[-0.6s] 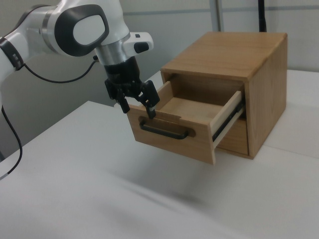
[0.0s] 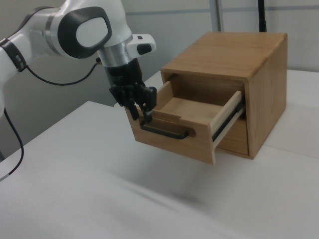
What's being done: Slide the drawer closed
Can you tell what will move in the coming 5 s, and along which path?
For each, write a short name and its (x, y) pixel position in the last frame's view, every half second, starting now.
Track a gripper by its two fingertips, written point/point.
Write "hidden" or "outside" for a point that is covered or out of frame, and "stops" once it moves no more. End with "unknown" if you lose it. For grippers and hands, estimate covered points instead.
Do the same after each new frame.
wooden drawer with black handle: (184, 121) (185, 120) (186, 119) (188, 116) (196, 106) (203, 95) (206, 92) stops
gripper: (150, 120)/(138, 118) (149, 127)/(148, 127) (156, 143)/(156, 142) (166, 134)/(166, 134) (186, 121)/(186, 121) (200, 103)/(200, 103) (203, 102)/(203, 102) (184, 106)/(184, 106) (158, 119)/(158, 119) (151, 122)/(145, 121) (154, 127)/(134, 122)

